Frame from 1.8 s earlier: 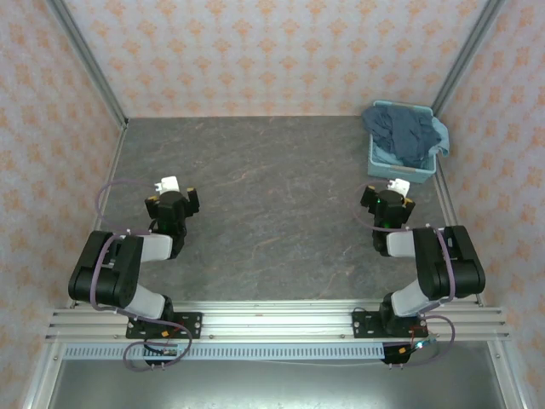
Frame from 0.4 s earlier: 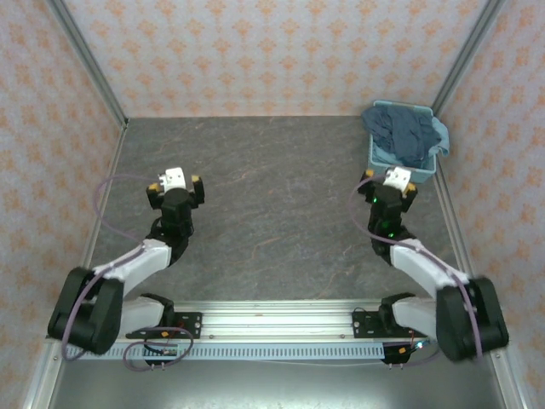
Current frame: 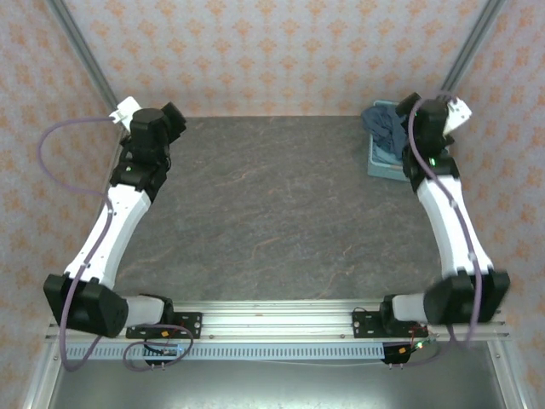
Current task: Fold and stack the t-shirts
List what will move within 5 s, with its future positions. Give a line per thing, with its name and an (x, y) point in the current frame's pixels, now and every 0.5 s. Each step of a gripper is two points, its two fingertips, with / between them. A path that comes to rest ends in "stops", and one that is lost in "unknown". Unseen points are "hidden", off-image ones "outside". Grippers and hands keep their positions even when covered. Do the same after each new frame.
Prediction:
dark blue t-shirt: (400, 134) (400, 134) (400, 134) (399, 124) (388, 98) (318, 127) (262, 177) (248, 198) (248, 198) (249, 195) (240, 203)
robot's left gripper: (140, 131)/(169, 110) (214, 145)/(239, 135) (223, 143)/(246, 134) (223, 144)/(245, 135) (210, 150)/(233, 141) (179, 153)/(207, 142) (147, 171)/(177, 155) (230, 203)/(260, 207) (283, 207)/(301, 213) (257, 208)/(257, 208) (199, 213)/(199, 213)
robot's right gripper: (408, 105)/(436, 126) (385, 120)/(405, 137) (382, 127)/(395, 139) (393, 128)/(393, 128) (393, 52)/(393, 52) (299, 65)/(299, 65) (221, 177)/(237, 177) (304, 169)/(323, 175) (346, 169)/(365, 180) (342, 173)/(361, 183) (284, 185)/(303, 192)

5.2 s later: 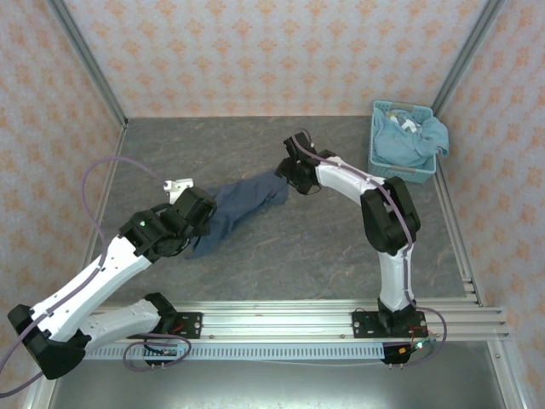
dark blue t-shirt: (233, 209) (231, 209) (228, 208) (233, 187) (233, 176) (262, 181) (270, 180) (259, 174) (253, 170) stops
robot's left gripper: (193, 215)/(193, 215) (188, 215)/(188, 215) (182, 211)/(182, 211) (171, 177)/(171, 177) (138, 146)/(138, 146) (148, 96)/(148, 96) (201, 114)/(217, 105) (167, 198)/(186, 188) (166, 239)/(184, 228) (181, 230)/(181, 230) (177, 220)/(177, 220)
robot's right gripper: (278, 177)/(295, 184) (282, 174)/(295, 180) (287, 170)/(287, 170) (305, 127)/(305, 127) (353, 110)/(353, 110) (397, 92)/(397, 92) (341, 115)/(353, 123) (324, 176)/(338, 183) (330, 210)/(345, 218) (328, 214)/(343, 223) (335, 227)/(339, 230)

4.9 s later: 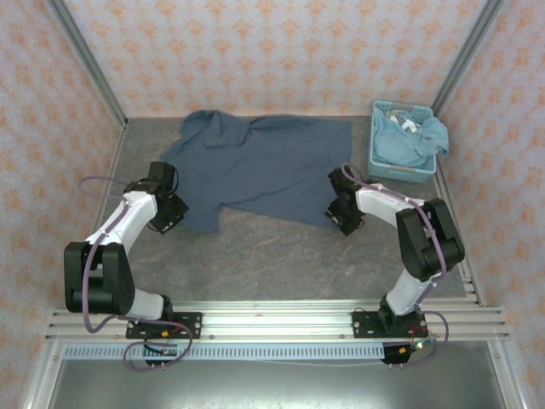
dark blue t-shirt: (253, 170) (255, 163) (223, 157) (214, 182) (250, 158) (266, 102) (263, 156) (259, 197) (262, 130) (262, 108) (267, 174)
robot's left gripper: (177, 220)/(177, 220) (178, 189)/(178, 189) (134, 128)/(134, 128) (102, 62)/(102, 62) (143, 41)/(143, 41) (133, 36)/(133, 36) (183, 217)/(183, 217) (172, 186)/(172, 186) (171, 41)/(171, 41) (141, 77)/(141, 77) (190, 233)/(190, 233)
robot's right gripper: (329, 222)/(340, 230) (334, 187)/(334, 187) (356, 135)/(356, 135) (362, 106)/(362, 106) (357, 81)/(357, 81) (392, 63)/(392, 63) (363, 192)/(363, 192) (359, 181)/(359, 181) (382, 63)/(382, 63) (387, 89)/(387, 89) (361, 211)/(361, 211)

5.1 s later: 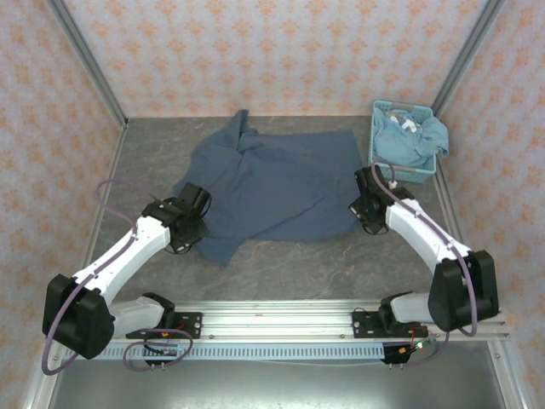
dark blue t-shirt: (268, 185) (274, 199) (274, 201) (274, 201) (270, 202) (256, 206) (252, 205) (253, 192) (252, 184) stops
robot's left gripper: (192, 237)/(192, 237) (194, 255)/(194, 255) (182, 221)/(198, 208) (211, 152)/(215, 148) (192, 174)/(193, 172) (171, 185)/(177, 179) (195, 187)/(200, 183) (200, 155)/(207, 148) (173, 211)/(189, 201) (191, 269)/(205, 257) (195, 261)/(195, 261)
robot's right gripper: (362, 217)/(362, 217) (376, 253)/(376, 253) (373, 248)/(383, 253) (359, 214)/(372, 221) (343, 198)/(356, 205) (325, 190)/(338, 196) (321, 198)/(331, 203) (317, 174)/(329, 180) (330, 176)/(346, 184) (339, 224)/(357, 234) (349, 227)/(361, 234)

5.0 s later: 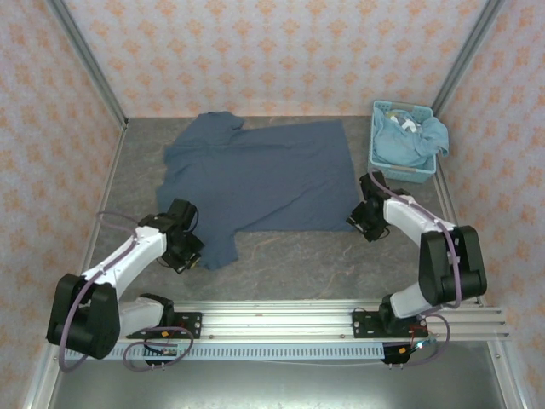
dark blue t-shirt: (250, 185) (250, 189) (254, 198) (257, 201) (260, 201) (261, 199) (263, 191) (261, 186) (260, 181) stops
robot's left gripper: (195, 261)/(195, 261) (193, 264)/(193, 264) (191, 274)/(191, 274) (191, 264)/(192, 264) (192, 262)/(192, 262) (194, 242)/(194, 242) (199, 213)/(199, 213) (199, 196)/(199, 196) (196, 182)/(197, 182) (196, 174)/(196, 174) (197, 174)/(197, 174)
robot's right gripper: (349, 227)/(361, 234) (355, 229)/(357, 231) (365, 241)/(365, 241) (363, 253)/(373, 259) (365, 263)/(371, 267) (367, 256)/(367, 256) (368, 244)/(368, 244) (366, 224)/(366, 224) (364, 212)/(364, 212) (361, 202)/(361, 202) (358, 198)/(358, 198)

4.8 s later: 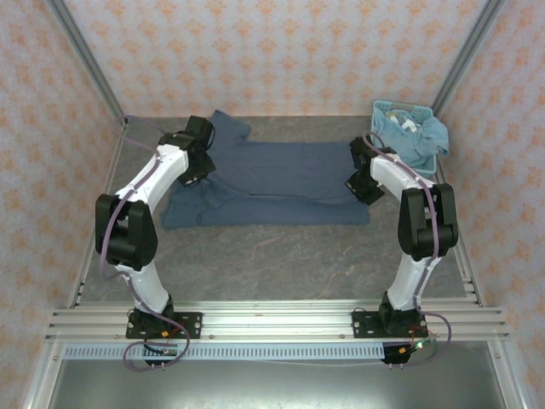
dark blue t-shirt: (260, 179) (260, 178) (260, 178) (259, 179) (257, 184) (257, 202) (259, 211) stops
robot's left gripper: (197, 175)/(197, 175) (195, 171)/(197, 171) (163, 197)/(181, 185) (167, 230)/(179, 217) (169, 220)/(169, 219) (161, 243)/(161, 243) (166, 235)/(180, 222) (207, 242)/(216, 233) (217, 223)/(217, 222) (232, 204)/(232, 204) (223, 195)/(237, 188)
robot's right gripper: (359, 199)/(359, 199) (357, 194)/(359, 196) (358, 193)/(374, 203) (354, 213)/(369, 224) (361, 218)/(361, 218) (366, 244)/(366, 244) (359, 229)/(373, 239) (342, 221)/(355, 231) stops

